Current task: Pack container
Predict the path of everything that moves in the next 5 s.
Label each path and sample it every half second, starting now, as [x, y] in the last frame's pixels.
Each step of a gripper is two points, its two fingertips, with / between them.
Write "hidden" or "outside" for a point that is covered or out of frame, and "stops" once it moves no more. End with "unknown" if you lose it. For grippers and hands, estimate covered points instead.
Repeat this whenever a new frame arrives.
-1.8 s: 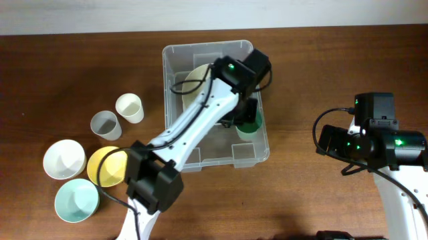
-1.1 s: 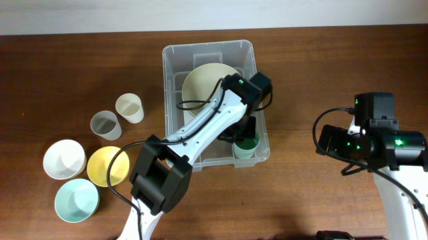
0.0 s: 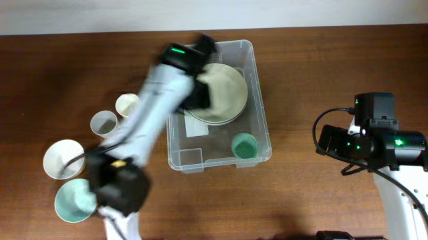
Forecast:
grey cup: [106, 125] [106, 125] [106, 125] [106, 125] [106, 125] [108, 125] [100, 112] [153, 97] [203, 114] [247, 139] [247, 145]
robot's left gripper: [180, 112]/[203, 109] [78, 108]/[102, 93] [86, 139]/[107, 125] [87, 143]/[107, 129] [91, 140]/[108, 129] [99, 134]/[101, 133] [92, 122]/[92, 122] [134, 97]/[135, 97] [220, 115]/[220, 115] [234, 137]/[234, 137] [229, 137]/[239, 139]

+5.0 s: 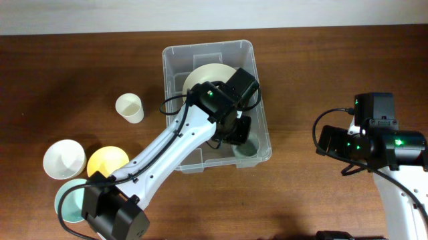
cream cup: [130, 108] [130, 108] [130, 108] [130, 111] [172, 98] [231, 106] [250, 131] [249, 143] stops
robot's left gripper: [229, 137]/[239, 139] [187, 114]/[201, 113] [99, 108]/[120, 97] [121, 118]/[122, 118] [136, 85]/[137, 84] [226, 108]/[226, 108] [241, 132]/[241, 132] [234, 136]/[241, 139] [195, 116]/[209, 118] [98, 128]/[115, 120] [117, 166]/[135, 156]

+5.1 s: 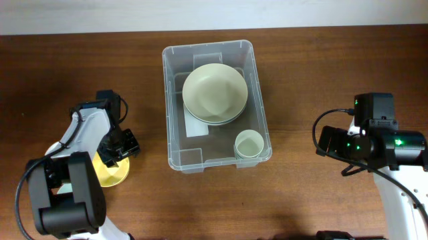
yellow bowl: [108, 166] [104, 169] [104, 163] [128, 133] [185, 124] [194, 134] [202, 143] stops
robot's left gripper: [118, 166]/[135, 157] [123, 161]/[123, 161] [122, 155]/[122, 155] [142, 117]/[142, 117] [201, 120]/[201, 120] [215, 138]/[215, 138] [208, 145]/[216, 146] [84, 115]/[108, 99] [69, 153]/[89, 137] [80, 153]/[94, 142] [88, 151]/[91, 149]

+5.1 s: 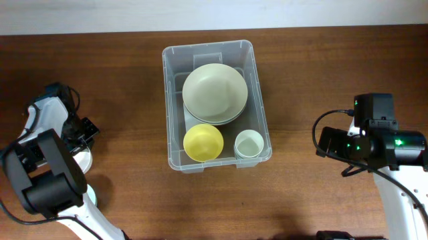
small white bowl: [71, 157] [128, 130] [178, 121] [198, 136] [201, 143] stops
mint green bowl: [74, 203] [74, 203] [74, 203] [74, 203] [74, 203] [74, 203] [74, 203] [82, 204] [84, 159] hidden [194, 128]
robot's left gripper: [90, 150]/[90, 150] [119, 108]/[119, 108] [211, 122]/[211, 122] [210, 137]/[221, 139] [156, 107]/[173, 104] [54, 173]/[74, 145] [87, 205]/[103, 180] [97, 190]/[97, 190] [93, 157]/[93, 157] [184, 110]/[184, 110] [213, 130]/[213, 130]

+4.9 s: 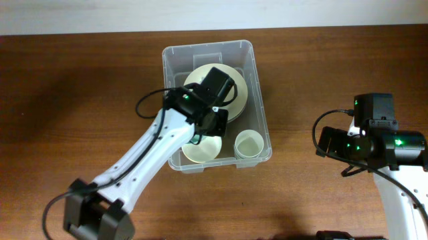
mint green bowl: [193, 125] [200, 139] stops
robot's left gripper: [211, 126]/[211, 126] [204, 133]/[223, 136] [125, 96]/[149, 90] [90, 92]/[126, 82] [85, 106]/[124, 99] [87, 148]/[127, 141] stops
robot's right gripper: [323, 145]/[361, 157] [323, 145]/[361, 157] [316, 96]/[351, 106] [310, 90]/[344, 97] [323, 105]/[360, 112] [329, 140]/[368, 149] [331, 140]/[370, 149] [331, 152]/[371, 160] [314, 153]/[351, 157] [306, 142]/[343, 142] [299, 147]/[335, 144]

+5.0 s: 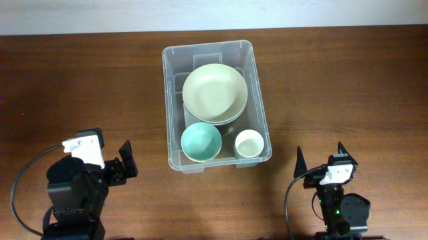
robot's left gripper: [88, 149]/[128, 143] [88, 149]/[128, 143] [88, 149]/[128, 143] [88, 149]/[128, 143] [89, 152]/[129, 145] [98, 173]/[137, 168] [101, 152]/[139, 149] [103, 153]/[141, 152] stops

